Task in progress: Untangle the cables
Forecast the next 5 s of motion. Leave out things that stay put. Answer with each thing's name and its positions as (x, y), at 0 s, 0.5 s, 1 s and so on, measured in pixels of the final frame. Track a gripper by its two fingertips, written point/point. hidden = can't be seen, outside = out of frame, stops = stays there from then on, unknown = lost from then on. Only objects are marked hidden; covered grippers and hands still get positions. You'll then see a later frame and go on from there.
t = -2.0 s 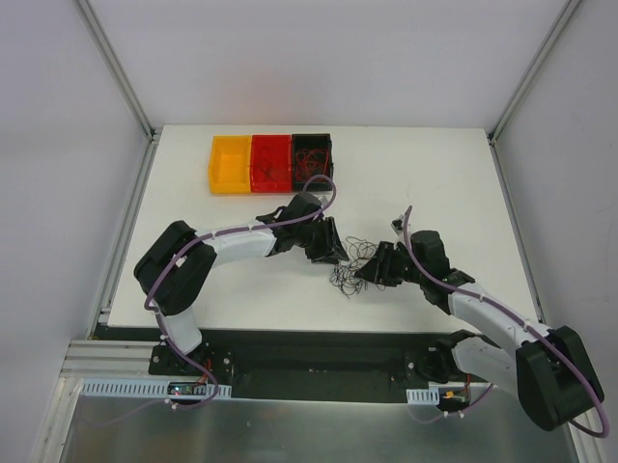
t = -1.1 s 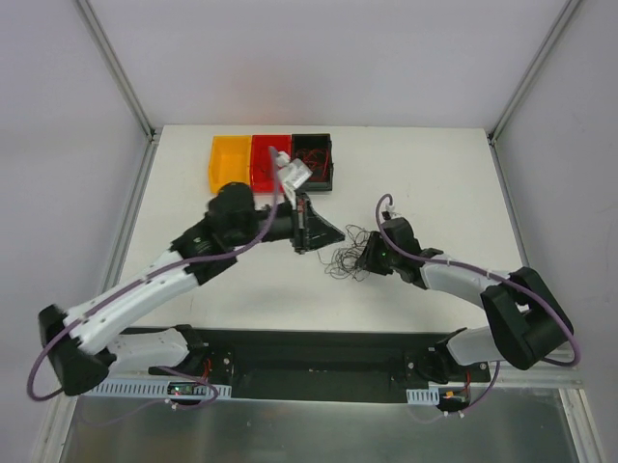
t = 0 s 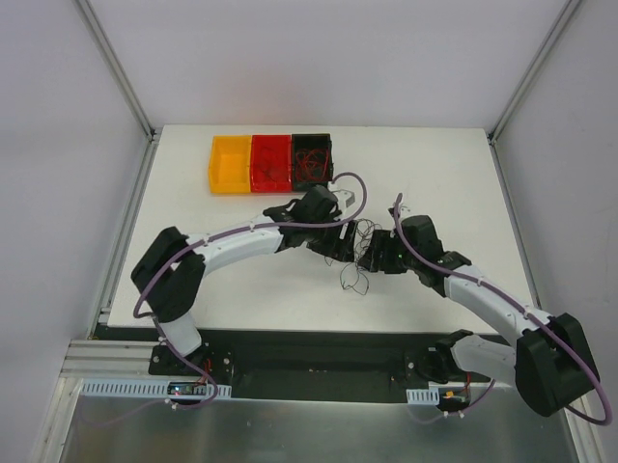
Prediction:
thin brown cable: (364, 245) (365, 245) (365, 235) (379, 233) (380, 233) (382, 230) (382, 230) (382, 230) (377, 231) (363, 235) (350, 238)
thin brown cable: (355, 258) (356, 258) (353, 225) (254, 239) (208, 271) (297, 274) (307, 279) stops
long thin black cable: (358, 255) (359, 255) (359, 229) (261, 246) (200, 284) (293, 280) (304, 281) stops
robot's left gripper: (333, 250)/(353, 258) (340, 261)/(342, 261) (324, 215)/(325, 215) (152, 106)/(154, 107) (247, 118)/(249, 119) (280, 179)/(281, 180) (275, 251)/(301, 264) (332, 219)/(360, 230) (352, 239)/(374, 244) (321, 245)/(345, 247) (331, 232)/(358, 231)
robot's right gripper: (360, 262)/(376, 263) (356, 265)/(373, 265) (361, 253)/(377, 256) (398, 243)/(413, 248) (379, 229)/(406, 229) (401, 225)/(426, 233) (397, 225)/(411, 231) (394, 222)/(407, 229) (403, 218)/(409, 222) (364, 223)/(371, 230) (382, 221)/(393, 230)

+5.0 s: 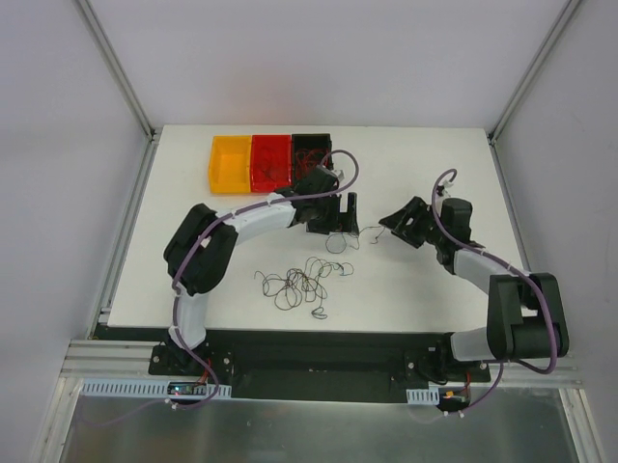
thin brown cable: (350, 238) (351, 242) (346, 240) (310, 204) (266, 171) (236, 155) (232, 164) stops
robot's left gripper: (330, 232)/(358, 232) (342, 235)/(355, 234) (340, 239)/(341, 239) (282, 187)/(283, 187) (217, 137)/(218, 136) (220, 140)/(221, 141) (231, 159)/(236, 160) (212, 150)/(243, 147) (270, 223)/(294, 221) (309, 270)/(328, 273) (308, 282)/(323, 286)
robot's right gripper: (381, 220)/(392, 229) (384, 223)/(396, 231) (384, 225)/(396, 233) (384, 228)/(395, 236) (383, 230)/(395, 238) (382, 234)/(393, 243) (380, 234)/(391, 243) (379, 233)/(390, 243) (357, 234)/(370, 239) (332, 271)/(342, 269) (339, 274)/(339, 274)

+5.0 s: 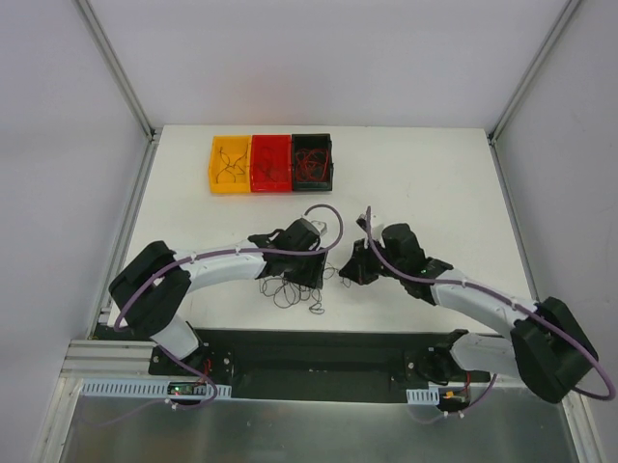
thin brown cable: (300, 287) (303, 279) (288, 269) (272, 264) (254, 262) (250, 260) (269, 260) (277, 260) (278, 261) (281, 261) (302, 261)
long thin black cable: (301, 284) (323, 251) (323, 228) (330, 215) (344, 209) (348, 216) (334, 244) (328, 255) stops
robot's left gripper: (307, 281)/(322, 285) (300, 281)/(309, 283) (283, 275)/(293, 276) (264, 271)/(278, 270) (245, 266)/(261, 263) (245, 260)/(253, 258) (252, 259)/(274, 256) (270, 267)/(286, 265) (276, 265)/(294, 262) (292, 249)/(308, 248) (290, 255)/(297, 254)
robot's right gripper: (340, 272)/(340, 272) (395, 172)/(395, 172) (434, 129)/(434, 129) (461, 100)/(461, 100) (616, 88)/(616, 88) (516, 126)/(516, 126) (446, 241)/(451, 242) (361, 244)/(387, 243) (314, 254)/(328, 257) (314, 256)/(314, 256) (353, 204)/(353, 204)

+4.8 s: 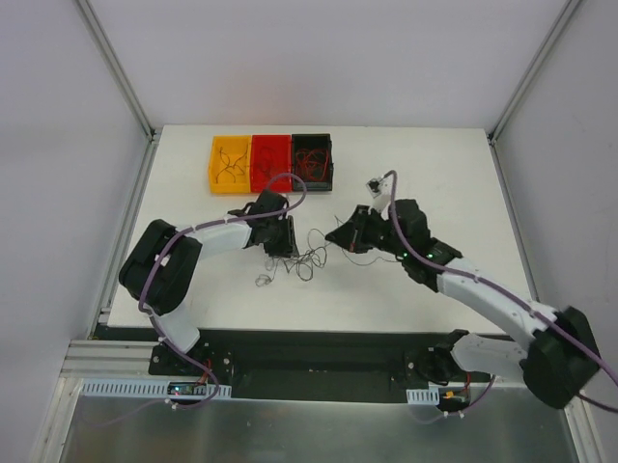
thin brown cable: (288, 264) (323, 256) (350, 255) (361, 259) (366, 259) (349, 255) (294, 238) (266, 239) (204, 219) (234, 220) (256, 228)
long thin black cable: (323, 254) (342, 254) (361, 258) (373, 264) (375, 263) (383, 263) (409, 257) (411, 250) (418, 252) (422, 253) (414, 253)
robot's left gripper: (291, 255)/(298, 254) (281, 260)/(291, 259) (285, 241)/(301, 243) (322, 265)/(336, 267) (330, 266)/(337, 266) (330, 259)/(331, 259) (207, 214)/(208, 213) (176, 218)/(177, 218) (78, 198)/(80, 197) (136, 201)/(138, 201) (201, 203)/(202, 203)
robot's right gripper: (327, 236)/(327, 236) (389, 168)/(389, 168) (368, 232)/(368, 232) (382, 229)/(382, 229) (384, 231)/(384, 231) (385, 234)/(385, 234) (446, 239)/(446, 239) (453, 246)/(453, 246) (468, 249)/(468, 249) (464, 240)/(470, 243) (370, 225)/(400, 225)

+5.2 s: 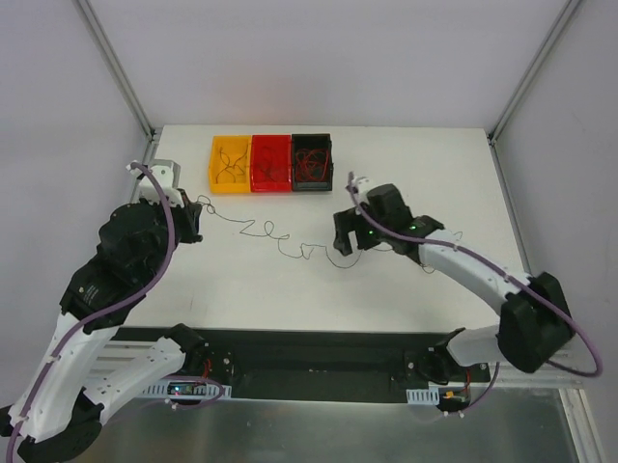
thin brown cable: (263, 231) (257, 220) (253, 209) (229, 219) (198, 239) (286, 237) (276, 238) (293, 250) (309, 240) (301, 248) (296, 253)
long thin black cable: (410, 254) (407, 253) (406, 253) (425, 259) (434, 262) (432, 261) stops
robot's left gripper: (200, 203)/(201, 203) (196, 202)/(198, 202) (167, 204)/(169, 204) (188, 206)/(190, 206) (180, 214)/(181, 214) (240, 234)/(241, 234) (218, 229)/(219, 229) (256, 235)/(257, 235) (287, 234)/(292, 235) (285, 233)/(316, 241) (303, 244)/(328, 250)
robot's right gripper: (336, 245)/(362, 234) (305, 255)/(319, 241) (362, 225)/(362, 225) (407, 248)/(407, 248) (428, 248)/(428, 248) (419, 245)/(419, 245) (415, 246)/(415, 246) (411, 246)/(411, 246) (407, 243)/(407, 243) stops

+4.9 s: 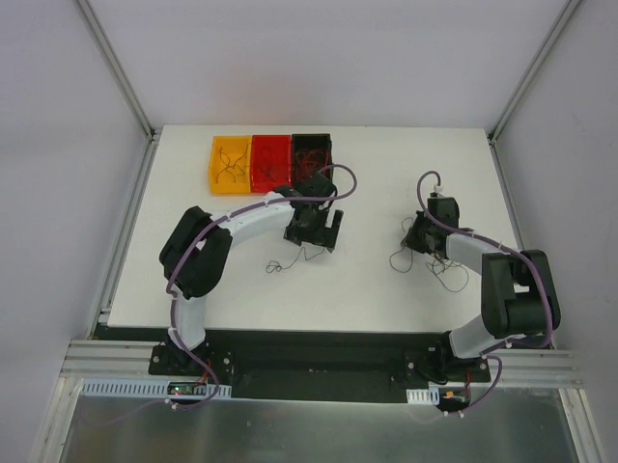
thin brown cable: (298, 253) (277, 258) (247, 195) (228, 122) (223, 135) (228, 158) (229, 157) (229, 154) (231, 154) (233, 157) (235, 159)
long thin black cable: (429, 258) (428, 258) (428, 258) (428, 258) (428, 258) (428, 258) (428, 258) (428, 258) (427, 259) (424, 259) (404, 260)
robot's left gripper: (302, 243)/(331, 250) (302, 244)/(303, 244) (255, 175)/(257, 175) (230, 123)/(231, 123) (227, 139)/(228, 139) (229, 172)/(230, 171) (227, 149)/(228, 149) (234, 160)/(235, 160) (230, 166)/(237, 162) (214, 158)/(233, 145) (247, 195)/(266, 188)
robot's right gripper: (403, 242)/(403, 242) (402, 242)/(402, 242) (401, 242)/(401, 242) (400, 242)/(400, 242) (400, 242)/(400, 242) (400, 242)/(400, 242) (400, 241)/(400, 241) (400, 241)/(400, 241) (399, 241)/(399, 241) (397, 241)/(397, 241) (356, 250)/(356, 250)

